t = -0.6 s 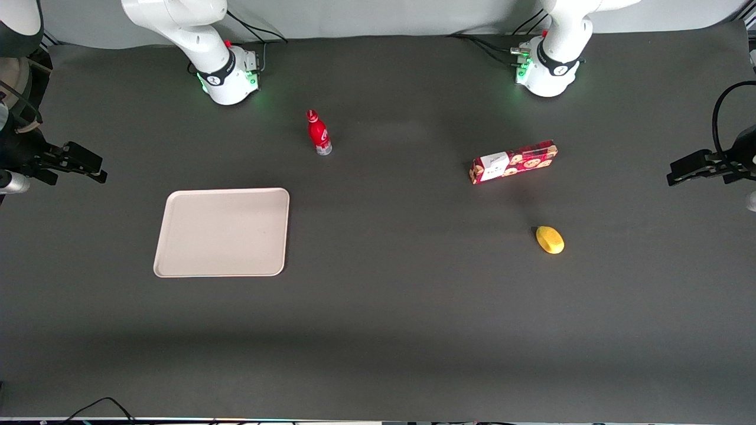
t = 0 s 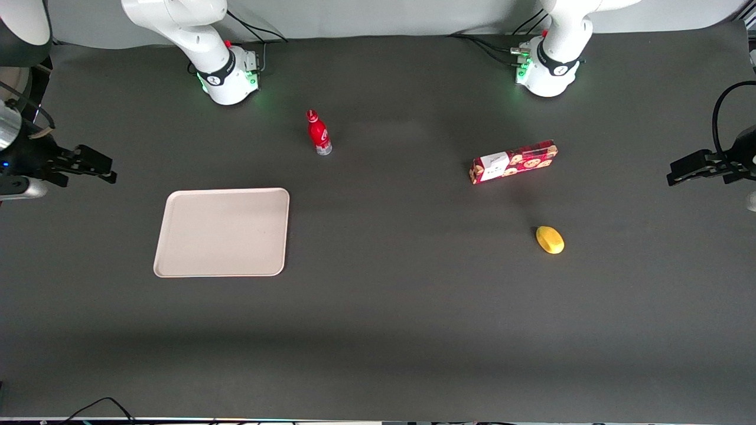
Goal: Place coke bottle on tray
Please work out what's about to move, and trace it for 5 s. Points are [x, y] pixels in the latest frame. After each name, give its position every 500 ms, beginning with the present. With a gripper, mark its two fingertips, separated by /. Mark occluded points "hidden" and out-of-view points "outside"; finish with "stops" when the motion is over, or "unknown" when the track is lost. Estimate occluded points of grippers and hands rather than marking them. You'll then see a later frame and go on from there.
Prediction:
red coke bottle: [319, 133] [319, 133] [319, 133] [319, 133] [319, 133] [319, 133] [319, 133] [319, 133] [319, 134] [321, 135] [275, 154]
gripper: [70, 183]/[114, 180] [176, 163]/[217, 161] [264, 119]/[302, 115] [288, 110]/[322, 106] [290, 113]/[322, 110] [297, 118]/[328, 114] [299, 118]/[329, 114] [300, 120]/[326, 117] [308, 121]/[318, 120] [310, 121]/[321, 120] [263, 140]/[275, 139]

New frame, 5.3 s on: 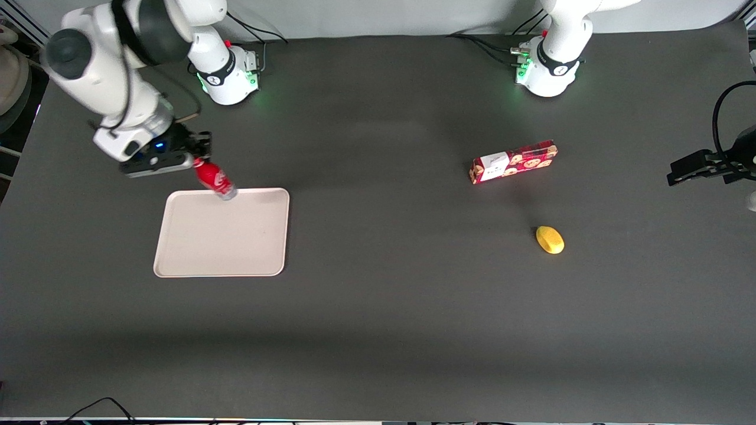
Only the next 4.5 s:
red coke bottle: [213, 178] [151, 203] [149, 213] [152, 222] [155, 229] stops
gripper: [195, 164]/[208, 162] [123, 192]/[136, 189] [117, 211]/[129, 208] [126, 218]/[137, 214] [133, 223]/[144, 220] [135, 225]/[146, 222] [127, 229]/[154, 220] [92, 237]/[129, 227] [41, 233]/[88, 227] [60, 225]/[107, 225]

